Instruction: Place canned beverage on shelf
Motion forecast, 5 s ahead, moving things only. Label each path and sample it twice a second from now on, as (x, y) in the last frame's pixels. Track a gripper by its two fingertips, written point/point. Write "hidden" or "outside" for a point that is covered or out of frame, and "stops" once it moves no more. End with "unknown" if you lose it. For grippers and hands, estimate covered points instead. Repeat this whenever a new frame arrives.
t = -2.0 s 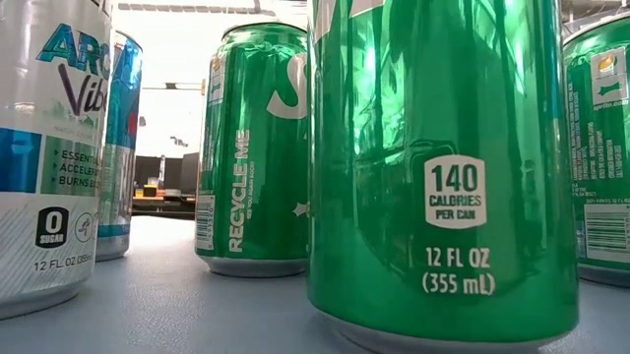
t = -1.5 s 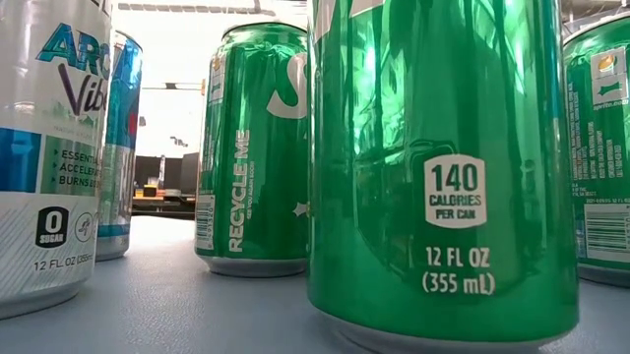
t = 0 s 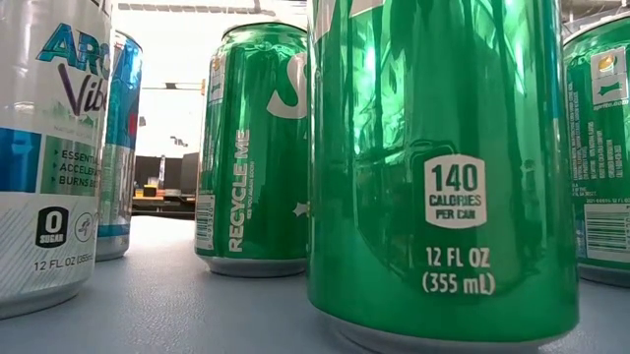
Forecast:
robot's right gripper: outside outside outside outside (380, 40)/(382, 43) (373, 81)/(372, 82) (379, 75)/(378, 77) (377, 76)/(376, 78) (376, 76)/(375, 78) (374, 82)/(372, 83) (371, 81)/(370, 84)

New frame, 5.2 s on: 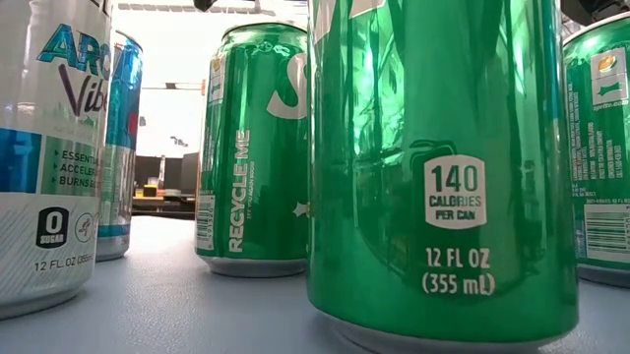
robot's left gripper: outside outside outside outside outside outside (253, 3)/outside (252, 5)/outside outside outside outside
robot's right gripper: (368, 79)/(367, 81) (362, 77)/(362, 77) (362, 78)/(363, 78) (358, 76)/(360, 78) (360, 61)/(362, 68) (383, 86)/(383, 87) (366, 102)/(366, 102) (359, 98)/(359, 98) (385, 77)/(385, 77) (413, 7)/(412, 11) outside

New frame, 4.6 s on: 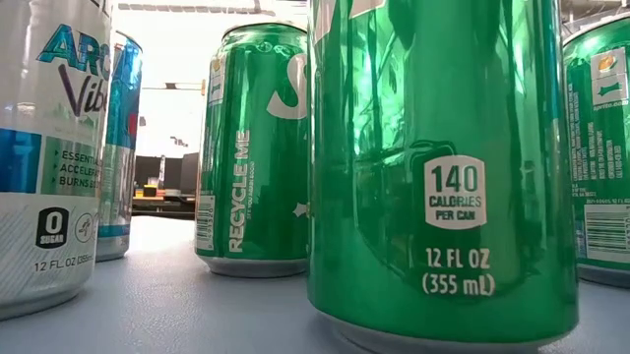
robot's right gripper: outside/(417, 5) outside outside outside outside outside outside/(323, 12) outside/(316, 31) (297, 26)/(310, 56) (310, 41)/(321, 68) (306, 39)/(320, 67)

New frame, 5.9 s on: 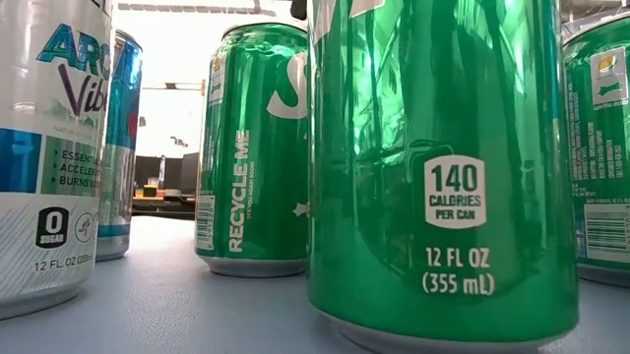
robot's right gripper: (295, 31)/(319, 71) (284, 32)/(311, 71) (275, 22)/(300, 59) outside/(312, 41) (298, 27)/(319, 62) (300, 67)/(325, 97) (314, 76)/(325, 90) outside/(319, 20) outside outside outside/(374, 3)

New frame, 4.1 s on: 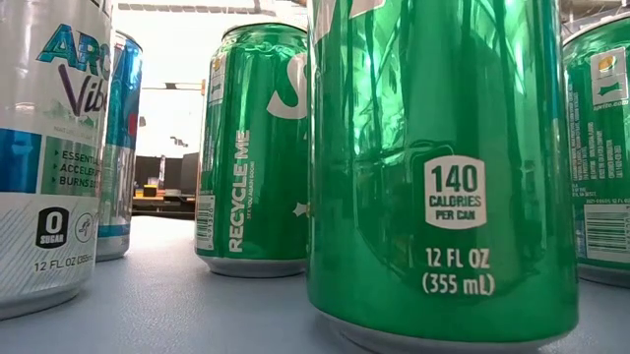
robot's left gripper: outside outside outside outside outside outside outside outside (345, 8)/outside (354, 12)/outside (358, 25)/(376, 2)
robot's right gripper: outside outside outside/(375, 8) (361, 17)/(375, 24) (358, 21)/(375, 31) (356, 22)/(373, 34) (332, 5)/(350, 22) outside outside outside outside

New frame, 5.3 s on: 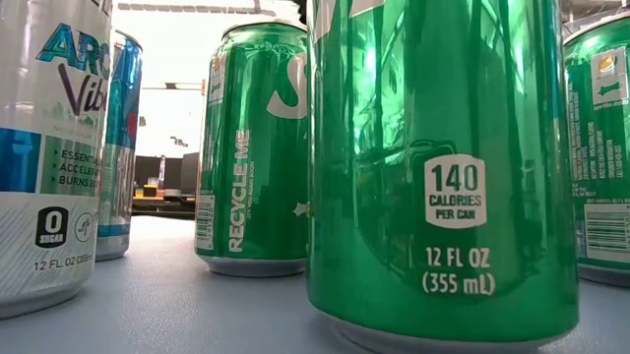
robot's left gripper: (360, 35)/(375, 16) outside outside outside outside outside outside outside outside outside outside

